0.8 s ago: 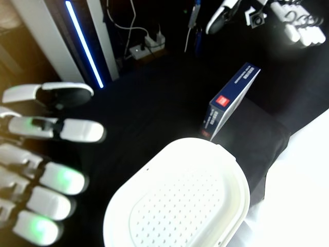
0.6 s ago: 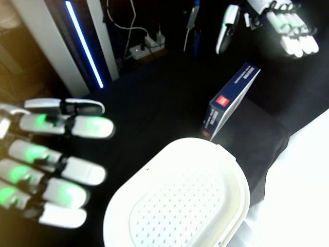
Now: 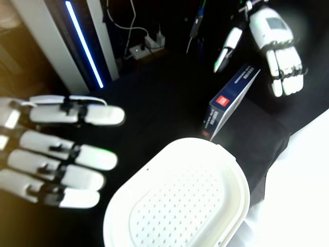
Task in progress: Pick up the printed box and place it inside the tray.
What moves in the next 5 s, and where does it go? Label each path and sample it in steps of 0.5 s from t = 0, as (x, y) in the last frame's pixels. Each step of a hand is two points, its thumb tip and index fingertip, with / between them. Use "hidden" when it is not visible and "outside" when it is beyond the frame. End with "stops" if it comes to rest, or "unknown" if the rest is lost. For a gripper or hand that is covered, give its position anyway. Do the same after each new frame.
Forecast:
printed calculator box: (230, 101) (230, 101) (229, 101) (227, 95) (228, 71) (220, 52) (205, 55) (195, 63) (192, 62) stops
left robot hand: (105, 106)/(124, 115) (107, 106)/(134, 110) (108, 107)/(133, 113) (111, 107)/(137, 109) (120, 104)/(143, 91) (154, 83)/(183, 65) (173, 70)/(208, 56) (177, 67)/(217, 50) (180, 69)/(213, 78) (179, 69)/(203, 78) (176, 68)/(194, 76)
right robot hand: (216, 71)/(278, 96) (211, 82)/(265, 112) (216, 86)/(255, 115) (226, 79)/(242, 97) (234, 57)/(247, 77) (231, 47)/(242, 68) (218, 52)/(226, 79) (207, 58)/(212, 88) (206, 56)/(214, 93) (205, 34)/(252, 93) (200, 20)/(279, 86)

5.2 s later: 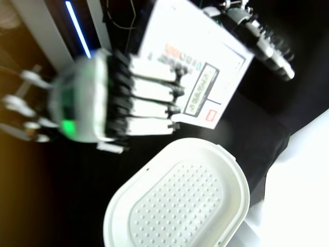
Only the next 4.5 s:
printed calculator box: (190, 63) (184, 85) (177, 122) (170, 155) (161, 181) (156, 194) (156, 191) (158, 192) (158, 193) (156, 196)
left robot hand: (174, 67)/(191, 75) (170, 73)/(187, 78) (165, 100)/(184, 99) (161, 126)/(181, 123) (156, 152)/(179, 151) (153, 167)/(180, 169) (154, 163)/(199, 163) (161, 150)/(221, 138) (167, 132)/(222, 110) (170, 124)/(224, 98)
right robot hand: (196, 17)/(287, 78) (187, 16)/(298, 58) (190, 22)/(291, 63) (194, 25)/(284, 66) (198, 25)/(279, 67) (200, 25)/(275, 68) (200, 27)/(272, 69) (201, 27)/(272, 69) stops

